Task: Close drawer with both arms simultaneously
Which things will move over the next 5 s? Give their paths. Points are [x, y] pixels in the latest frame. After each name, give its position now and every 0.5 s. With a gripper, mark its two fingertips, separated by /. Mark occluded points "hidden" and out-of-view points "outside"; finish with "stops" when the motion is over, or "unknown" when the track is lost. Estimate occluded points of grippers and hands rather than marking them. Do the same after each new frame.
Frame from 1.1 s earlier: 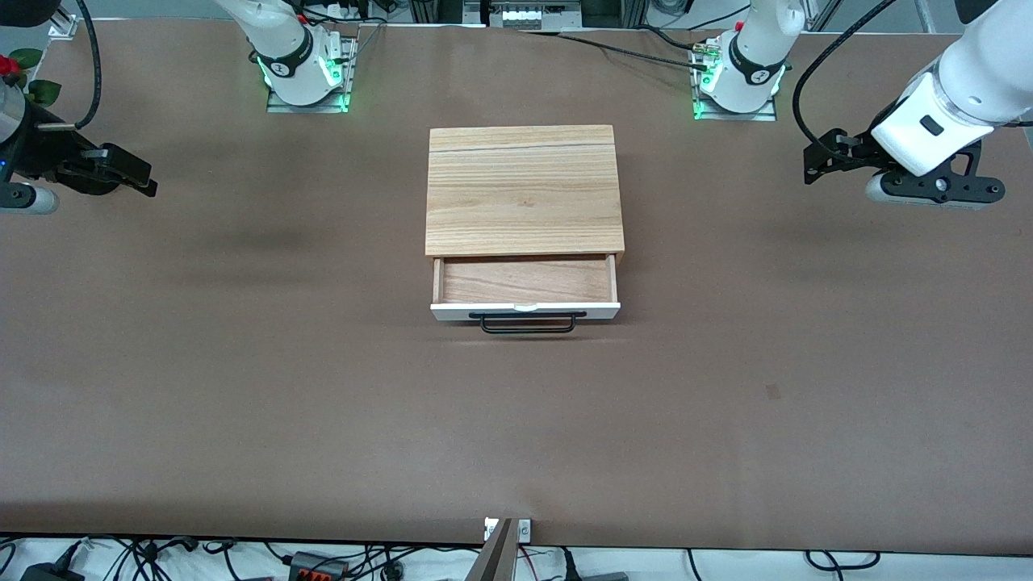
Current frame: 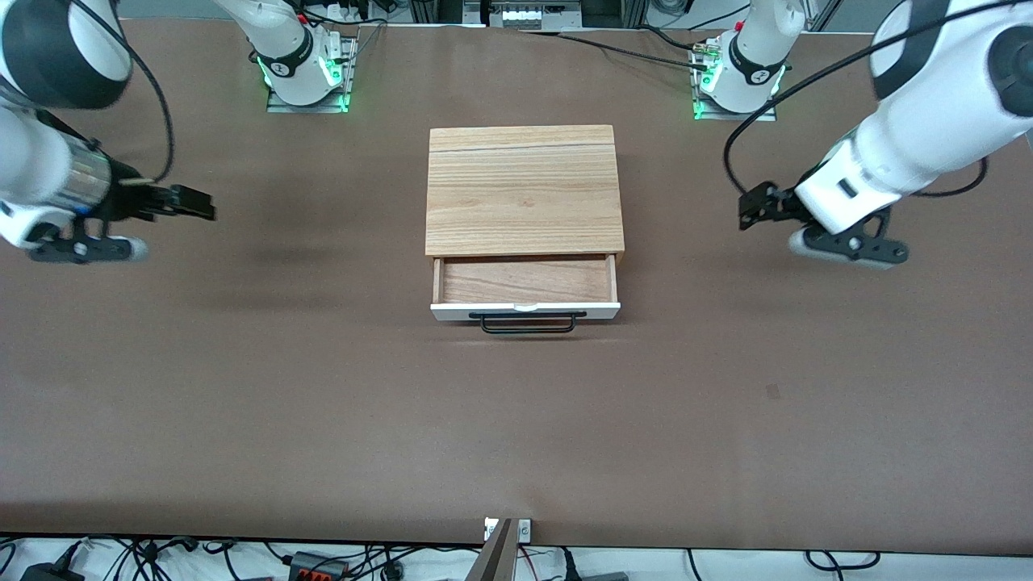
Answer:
white drawer with black handle: [525, 290] [525, 290] [525, 290] [525, 288] [526, 281] [526, 272] [526, 263] [526, 255] stops
robot's left gripper: [742, 226]/[799, 235] [639, 276]/[690, 282] [590, 303]/[636, 307] [592, 313]/[638, 317] [593, 319]/[639, 323] [581, 297]/[627, 304] [583, 279]/[629, 288] [571, 249]/[616, 260] [581, 262]/[627, 271] [616, 295]/[666, 300] [666, 286]/[720, 287]
robot's right gripper: [156, 216]/[211, 215] [298, 282]/[336, 279] [404, 328]/[441, 324] [430, 329]/[468, 324] [447, 321]/[485, 314] [451, 310]/[489, 302] [456, 297]/[494, 289] [456, 267]/[493, 258] [455, 265]/[492, 257] [444, 271]/[482, 261] [330, 265]/[377, 253]

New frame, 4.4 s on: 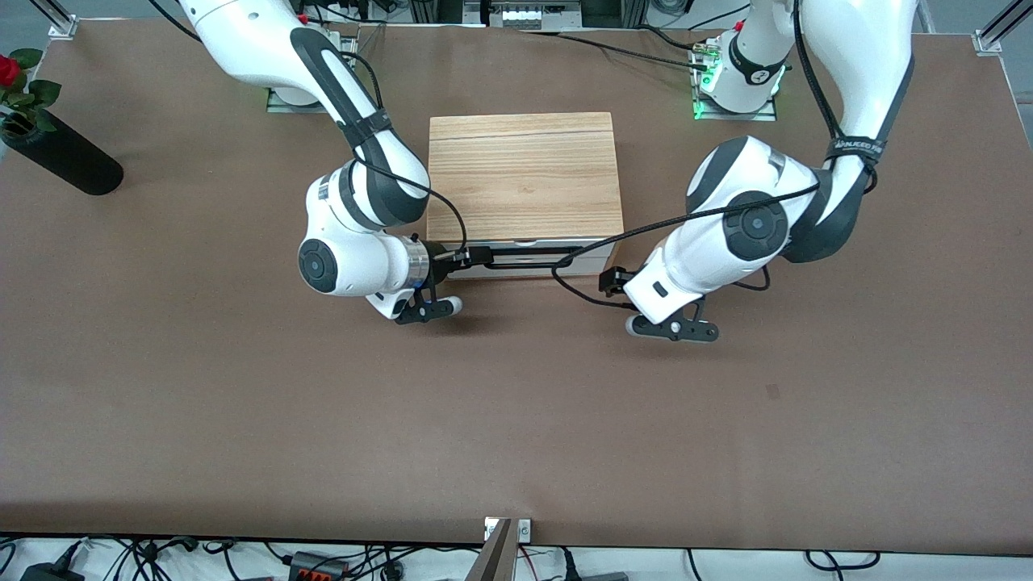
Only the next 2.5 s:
robot's left gripper: [608, 292]/[658, 297] [648, 288]/[701, 290] [747, 248]/[807, 242] [788, 232]/[851, 223] [784, 215]/[847, 215] [791, 217]/[854, 219]
robot's right gripper: [452, 267]/[490, 258] [369, 272]/[413, 259] [223, 254]/[283, 245] [116, 209]/[184, 209] [122, 212]/[183, 211] [94, 184]/[157, 186]

